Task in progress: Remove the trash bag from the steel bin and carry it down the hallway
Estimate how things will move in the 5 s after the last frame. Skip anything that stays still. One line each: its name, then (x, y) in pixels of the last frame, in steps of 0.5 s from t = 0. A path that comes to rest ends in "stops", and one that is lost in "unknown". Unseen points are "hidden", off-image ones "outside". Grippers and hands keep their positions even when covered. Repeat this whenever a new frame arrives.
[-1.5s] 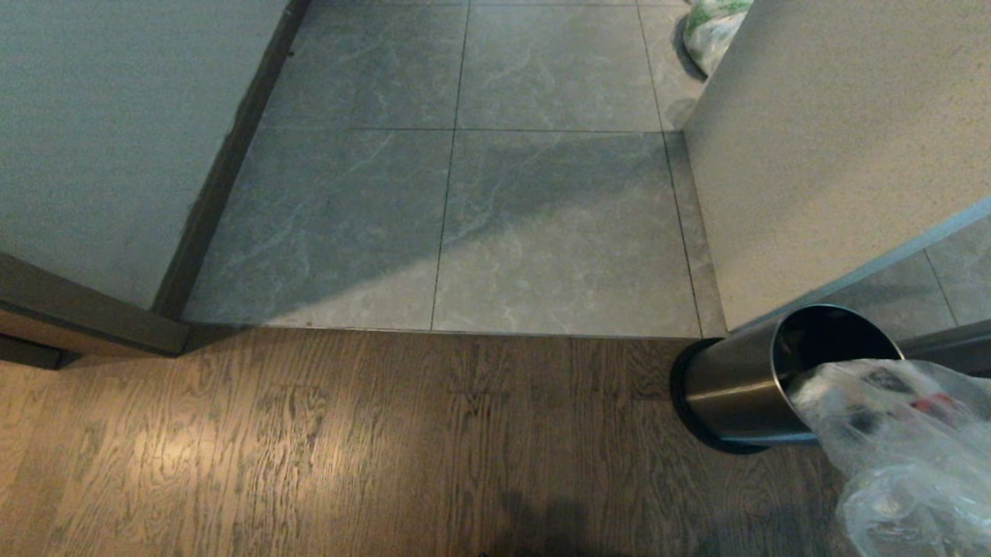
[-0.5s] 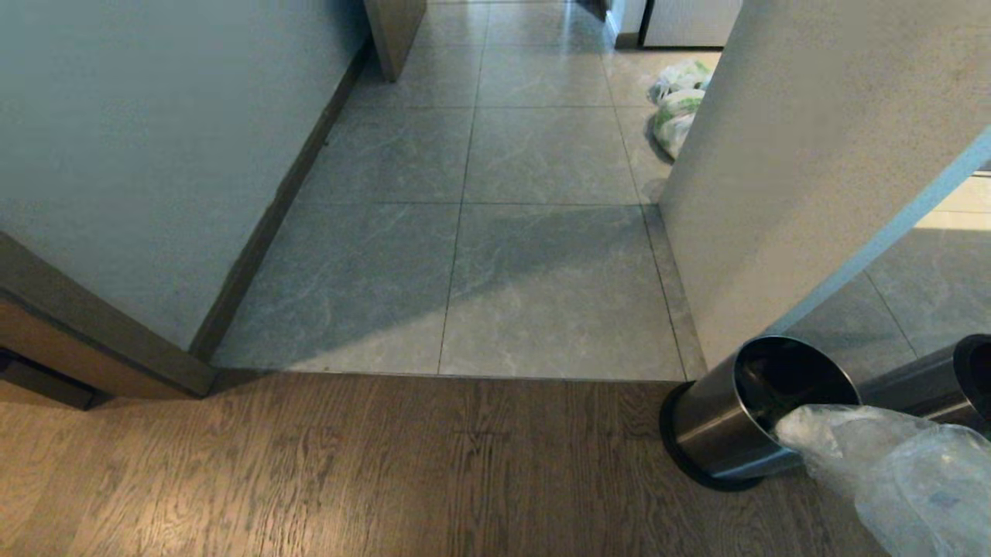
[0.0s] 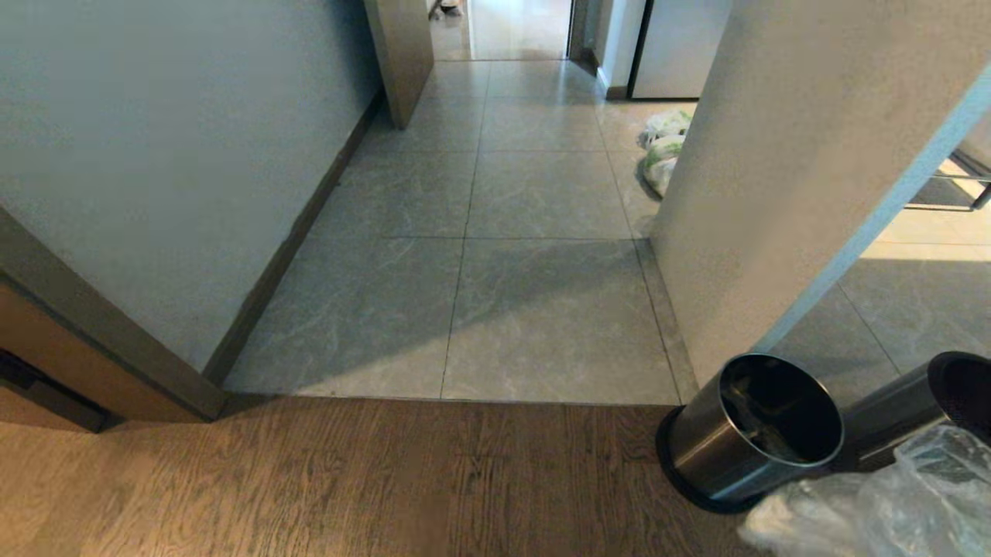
translucent plastic trash bag: (895, 504) (908, 507) (921, 510) stops

